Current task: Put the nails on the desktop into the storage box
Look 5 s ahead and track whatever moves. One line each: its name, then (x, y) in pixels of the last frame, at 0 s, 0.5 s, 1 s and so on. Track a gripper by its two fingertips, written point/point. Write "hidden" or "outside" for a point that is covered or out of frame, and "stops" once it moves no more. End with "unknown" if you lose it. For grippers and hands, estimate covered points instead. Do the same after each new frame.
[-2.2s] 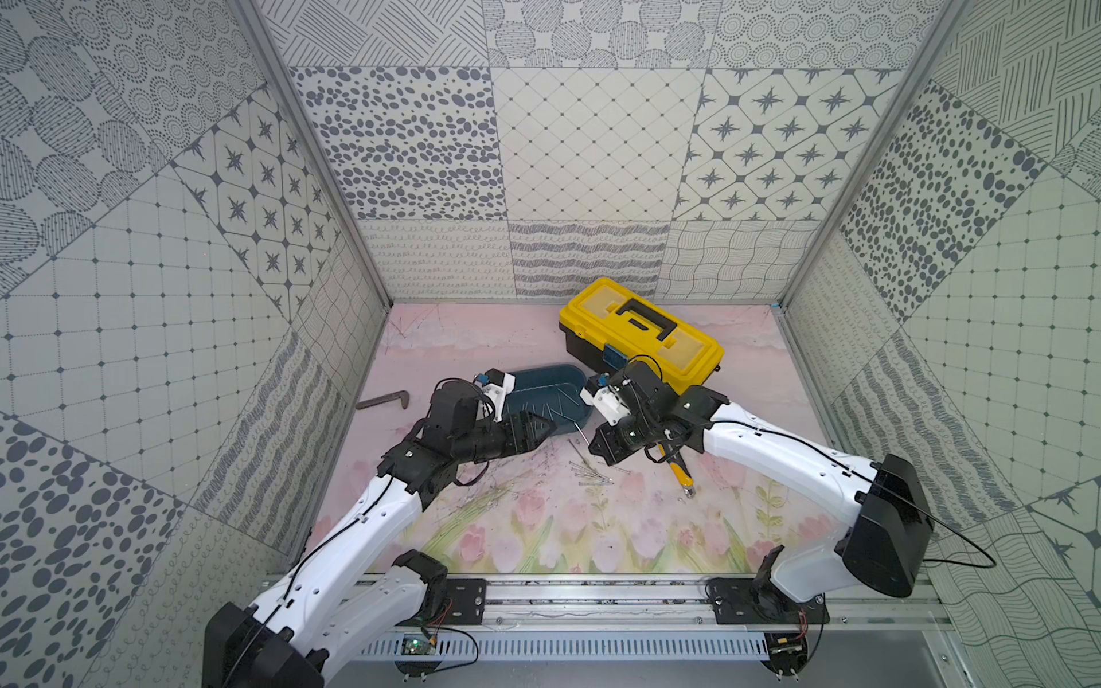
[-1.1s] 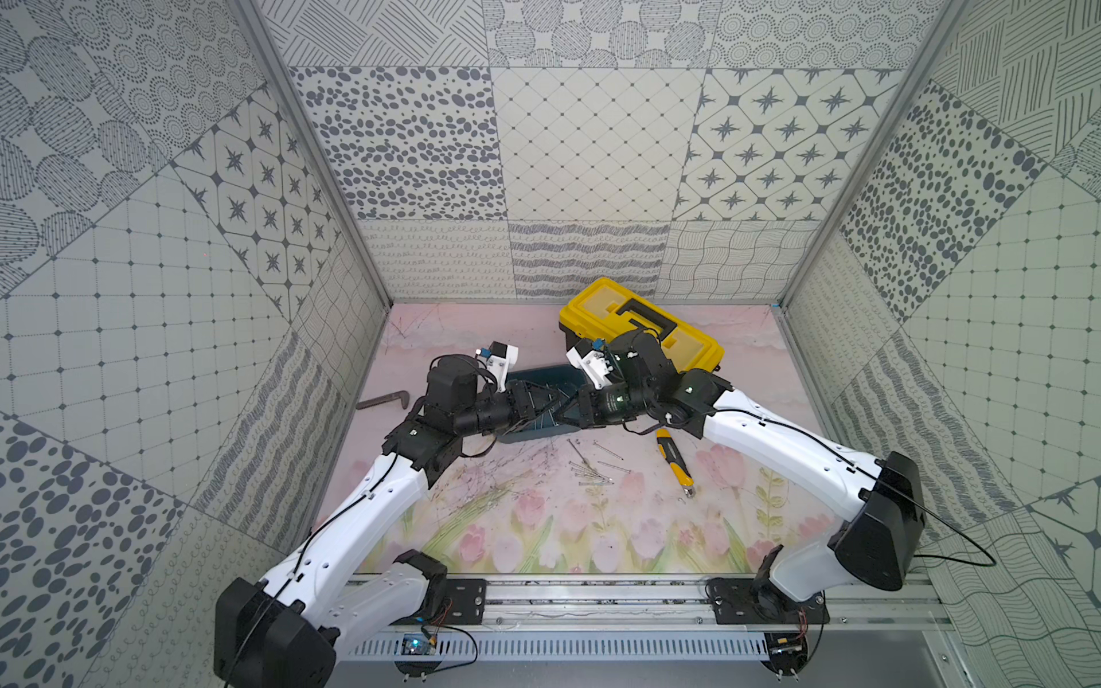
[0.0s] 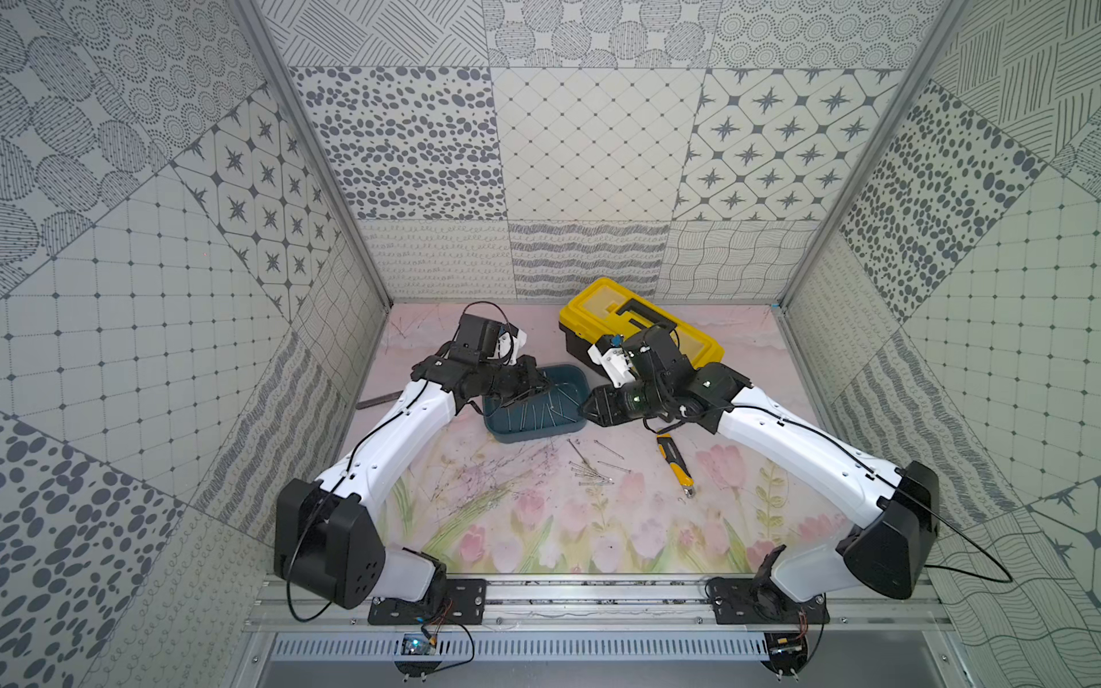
robot's left gripper: (551, 387)/(552, 386) (547, 395)/(548, 395) (542, 408)/(543, 408) (539, 411)/(541, 410) (533, 408)/(542, 407) (524, 408)/(537, 405) (501, 439)/(534, 432) (499, 456)/(535, 449) (500, 464)/(535, 457) stops
robot's right gripper: (578, 412)/(588, 410) (597, 417)/(609, 413) (606, 423)/(618, 419) (604, 433)/(617, 429) (601, 441)/(614, 435) (602, 466)/(611, 457) (614, 469)/(621, 458) (623, 475)/(629, 464) (625, 484)/(630, 473) (626, 482)/(632, 472) (623, 469)/(629, 458)

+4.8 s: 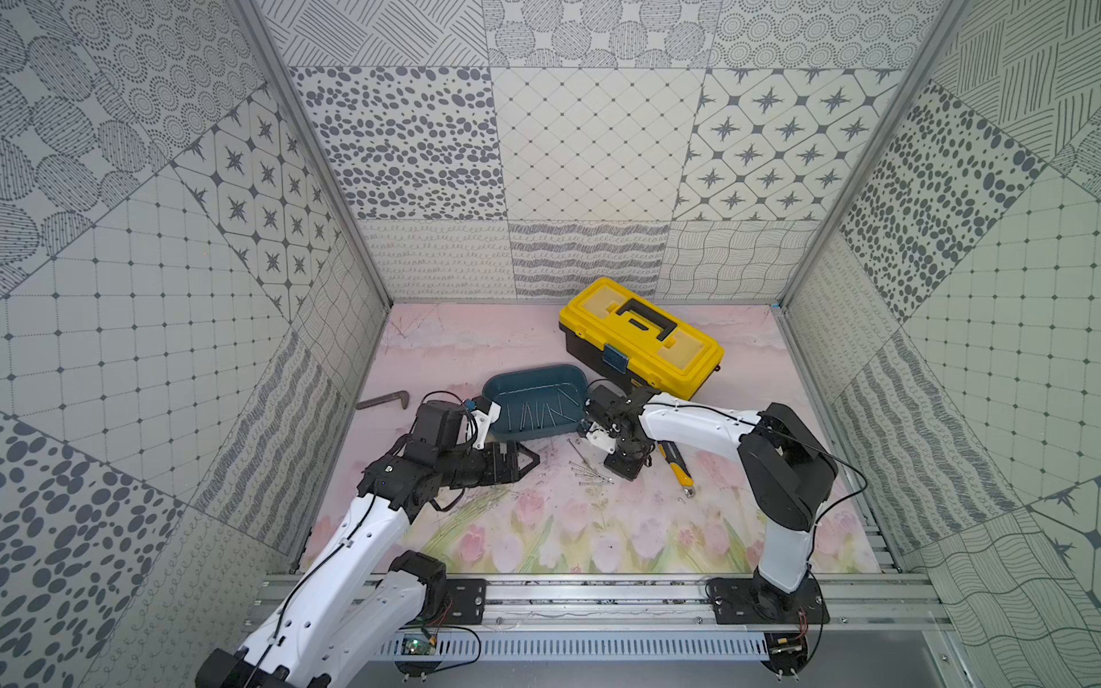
thin steel nail: (612, 464) (611, 463) (611, 463) (598, 452) (585, 441) (573, 430) (565, 427) (557, 424) (549, 421) (547, 417) (544, 409)
robot's left gripper: (505, 465)/(538, 459) (505, 466)/(538, 460) (506, 463)/(539, 456) (507, 459)/(539, 453) (510, 449)/(541, 440) (518, 426)/(544, 413) (533, 416)/(552, 405) (538, 411)/(552, 403) (541, 407)/(551, 402) stops
robot's right gripper: (624, 473)/(630, 463) (624, 471)/(629, 460) (624, 473)/(628, 465) (627, 473)/(628, 472) (614, 467)/(615, 466) (579, 448)/(580, 448) (560, 430)/(561, 430) (553, 424)/(553, 424) (545, 429)/(545, 429) (543, 429)/(544, 429) (544, 420)/(551, 421)

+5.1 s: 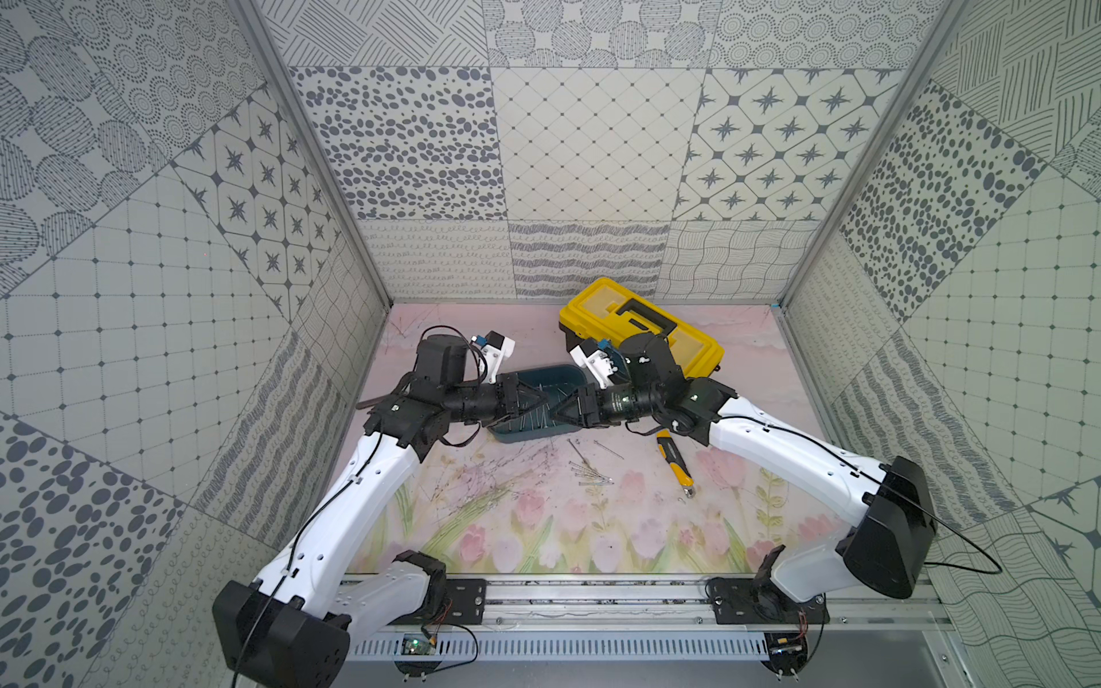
robot's left gripper: (546, 398)/(547, 398) (538, 387)/(539, 386) (538, 394)/(539, 394) (537, 403)/(538, 403) (534, 409)/(538, 408) (531, 401)/(538, 399) (540, 412)/(554, 415) (579, 433)/(590, 462) (606, 440)/(599, 471) (611, 442)/(599, 466) (613, 446)/(601, 463)
robot's right gripper: (550, 414)/(559, 415) (580, 411)/(592, 407) (598, 415)/(610, 407) (605, 424)/(618, 416) (609, 441)/(622, 434) (613, 439)/(628, 431) (632, 419)/(655, 418) (643, 412)/(665, 413) (660, 415)/(683, 416) (662, 418)/(687, 420) (661, 422)/(686, 424)

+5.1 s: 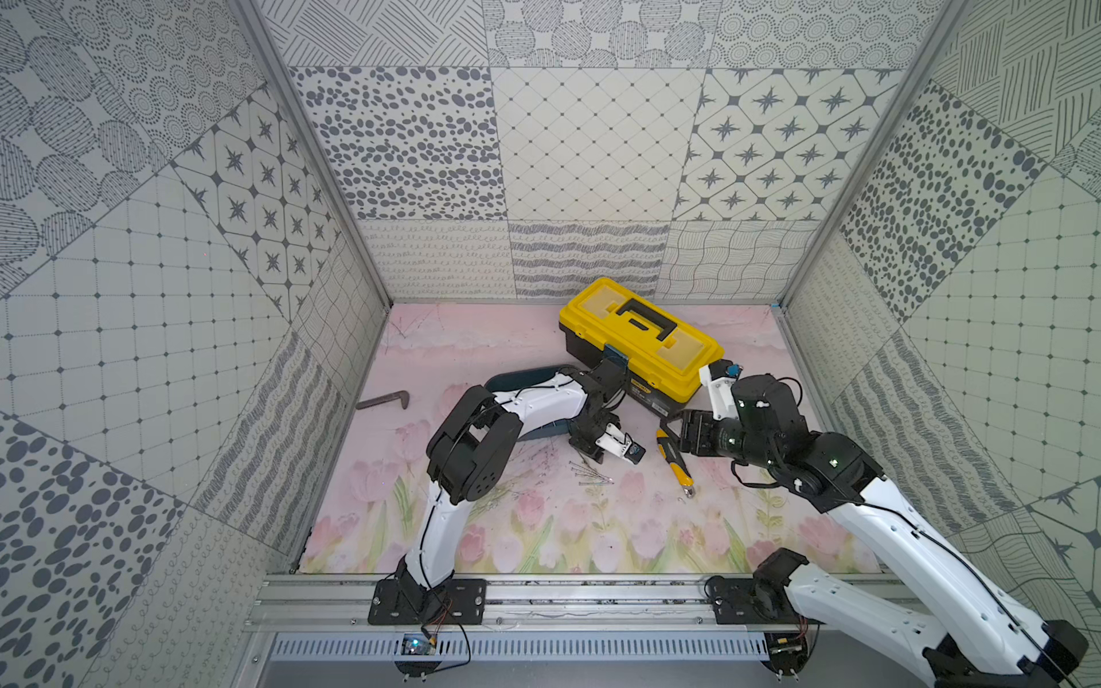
thin steel nail: hidden hidden hidden hidden hidden (600, 428) (595, 408) (577, 396) (552, 394) (529, 394) (523, 409)
robot's left gripper: (613, 447)/(601, 463) (613, 451)/(601, 467) (612, 454)/(602, 468) (609, 460)/(608, 461) (601, 458)/(601, 459) (605, 443)/(605, 443) (600, 403)/(600, 404) (579, 386)/(579, 386) (545, 378)/(546, 378) (538, 389)/(538, 389) (536, 406)/(537, 406)
robot's right gripper: (662, 422)/(687, 424) (662, 423)/(688, 422) (664, 422)/(689, 419) (662, 423)/(690, 418) (661, 419)/(692, 414) (661, 408)/(692, 404) (637, 389)/(667, 384) (608, 383)/(635, 378) (590, 390)/(619, 381) (595, 393)/(626, 382) (599, 391)/(631, 380)

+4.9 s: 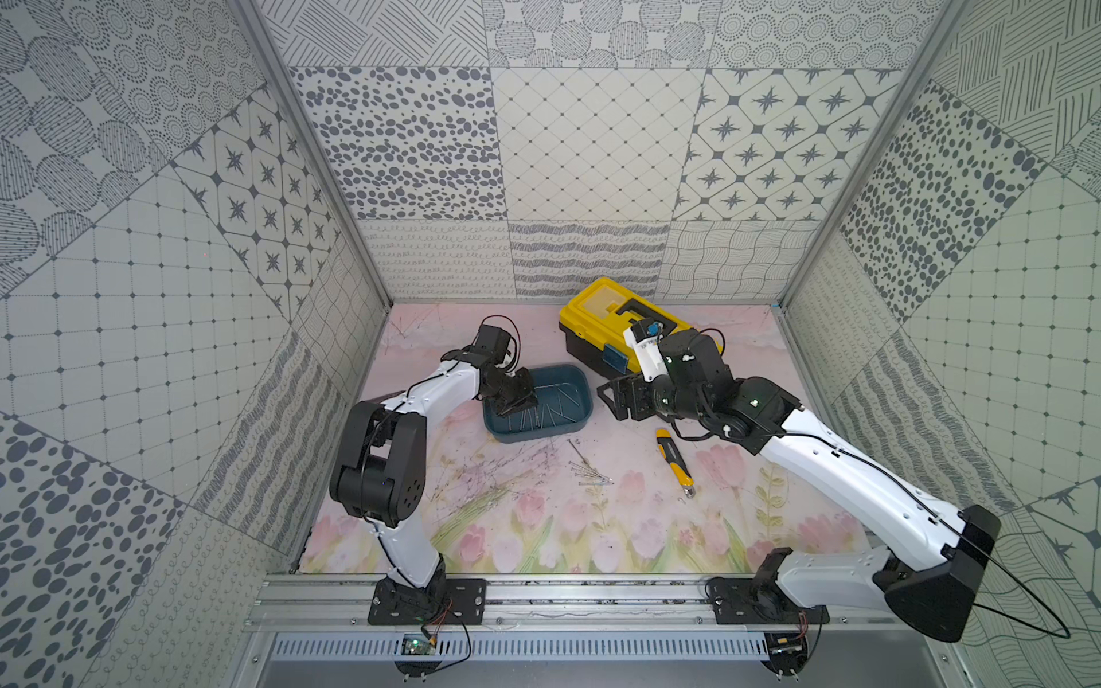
robot's left gripper: (537, 404)/(537, 404) (537, 409)/(538, 409) (538, 405)/(540, 405) (521, 405)/(555, 390) (503, 381)/(541, 369) (486, 432)/(525, 415) (505, 462)/(540, 462) (541, 475)/(566, 504) (555, 485)/(567, 516) (581, 485)/(587, 505) (593, 484)/(598, 501)
robot's right gripper: (598, 391)/(631, 380) (596, 393)/(628, 382) (596, 391)/(628, 381) (589, 397)/(627, 384) (599, 402)/(636, 399) (582, 466)/(616, 452) (599, 482)/(635, 489) (632, 487)/(661, 510) (636, 478)/(664, 501) (643, 475)/(670, 499) (646, 473)/(673, 498)

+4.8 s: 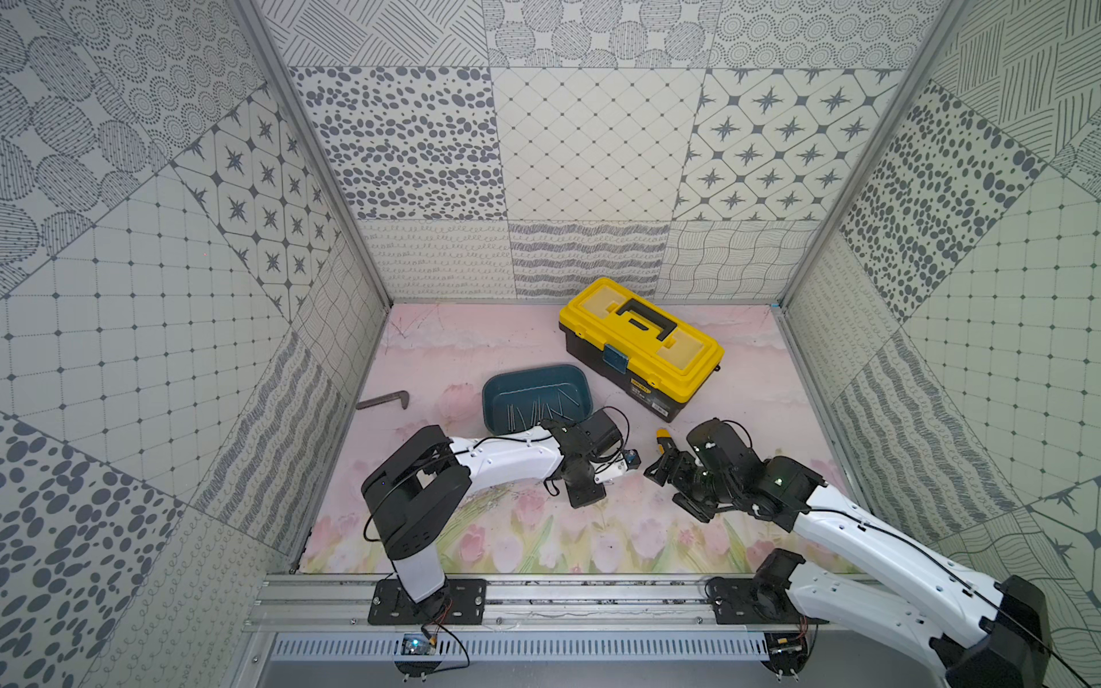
thin steel nail: hidden hidden hidden hidden (589, 455) (577, 428) (574, 421) (571, 418) (569, 416) (563, 407) (557, 402)
robot's left gripper: (591, 483)/(596, 501) (597, 482)/(601, 498) (599, 483)/(600, 487) (594, 488)/(594, 489) (586, 449)/(586, 449) (572, 435)/(573, 435) (574, 427)/(574, 427) (574, 423)/(574, 423) (570, 419)/(570, 419) (533, 406)/(556, 400) (487, 428)/(523, 415)
robot's right gripper: (646, 473)/(673, 498) (645, 474)/(672, 499) (647, 474)/(674, 499) (651, 472)/(678, 497) (638, 422)/(666, 436) (598, 403)/(620, 412) (569, 409)/(587, 419) (563, 407)/(575, 415) (569, 411)/(570, 411) (560, 393)/(562, 394) (546, 381)/(548, 381)

